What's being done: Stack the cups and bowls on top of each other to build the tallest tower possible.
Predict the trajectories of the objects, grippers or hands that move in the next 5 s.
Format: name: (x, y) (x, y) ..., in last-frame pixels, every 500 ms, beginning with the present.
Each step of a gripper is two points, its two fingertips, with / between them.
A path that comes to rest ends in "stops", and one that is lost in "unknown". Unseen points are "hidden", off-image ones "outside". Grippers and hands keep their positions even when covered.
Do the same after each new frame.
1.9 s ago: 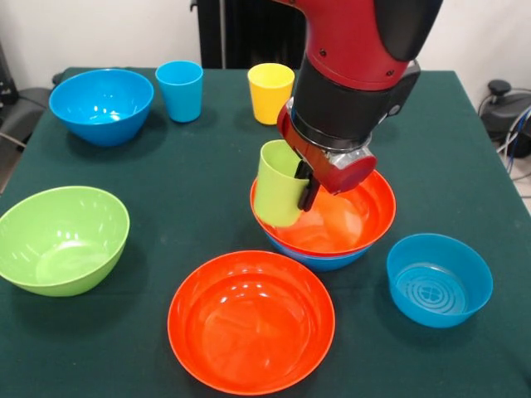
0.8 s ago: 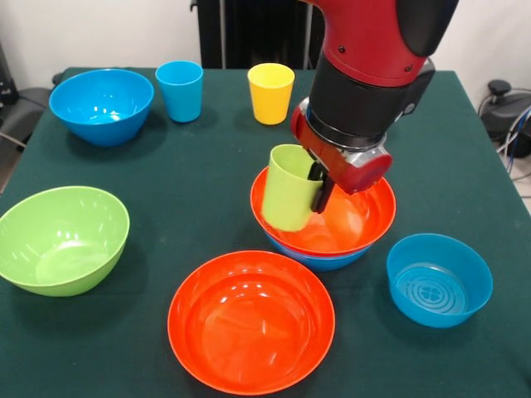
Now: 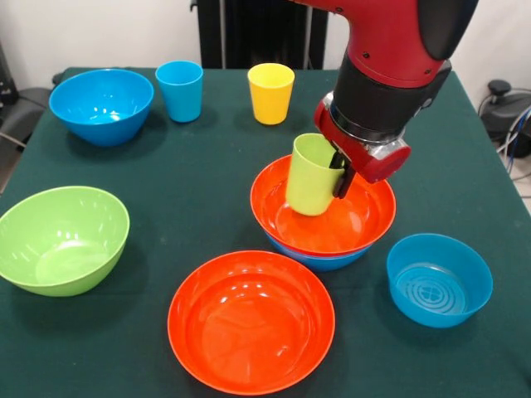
light green cup: (314, 174) (318, 185) (337, 195) (351, 188) (353, 183) (351, 169) (349, 147) (343, 138) (334, 143) (323, 142) (320, 137)
robot gripper: (328, 187)/(339, 197) (332, 197)/(343, 206) (355, 205)/(366, 214) (368, 197)/(379, 206) (371, 192)/(382, 200) (369, 179)/(379, 188) (366, 160)/(377, 168) (361, 152)/(372, 160) (353, 157)/(363, 166) (341, 157)/(352, 166) (337, 153)/(348, 161)

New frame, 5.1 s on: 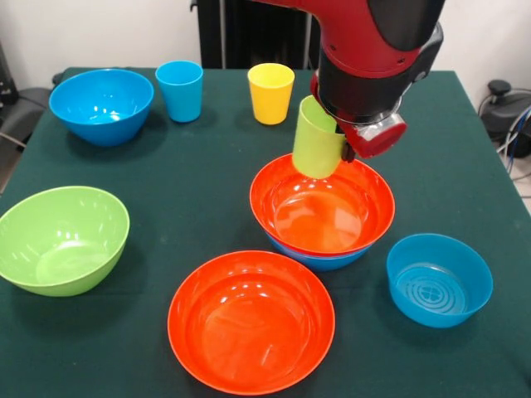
light green cup: (319, 136) (342, 122) (352, 117) (347, 126) (337, 140) (332, 157) (330, 170) (330, 173) (332, 177) stops
robot gripper: (337, 152)/(348, 160) (361, 138)/(371, 145) (373, 132)/(383, 139) (365, 141)/(376, 148) (353, 157)/(363, 164) (345, 173)/(355, 179) (345, 184)/(355, 190) (346, 188)/(356, 194) (348, 192)/(358, 198) stops

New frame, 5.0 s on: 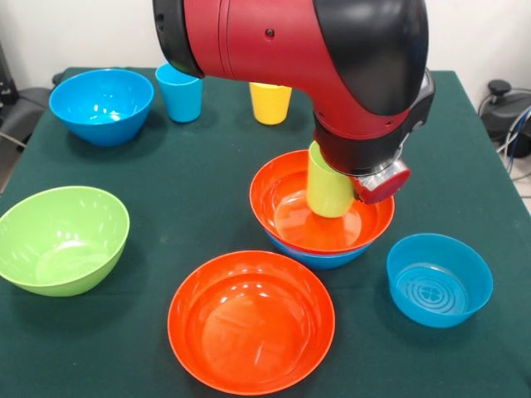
light green cup: (331, 177) (334, 188) stops
robot gripper: (348, 192)/(358, 199) (340, 181)/(369, 216) (338, 182)/(366, 216) (340, 181)/(369, 216) (343, 178)/(372, 213) (346, 171)/(377, 205) (349, 148)/(382, 183) (352, 90)/(391, 124) (320, 52)/(362, 83) (251, 60)/(292, 88) (198, 78)/(241, 107)

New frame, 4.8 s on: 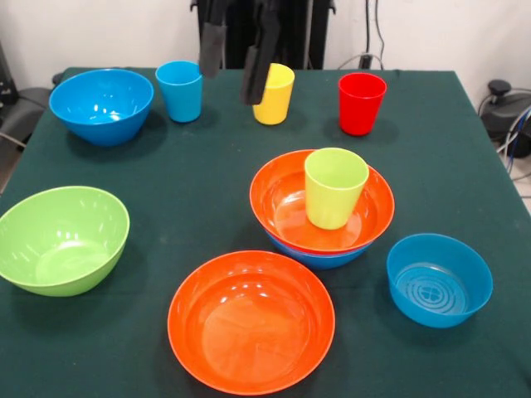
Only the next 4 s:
robot gripper: (208, 75)/(251, 103) (184, 82)/(227, 111) (162, 88)/(207, 118) (145, 89)/(195, 119) (142, 95)/(194, 125) (137, 103)/(186, 134) (141, 101)/(182, 137) (160, 95)/(192, 137) (168, 106)/(196, 150)

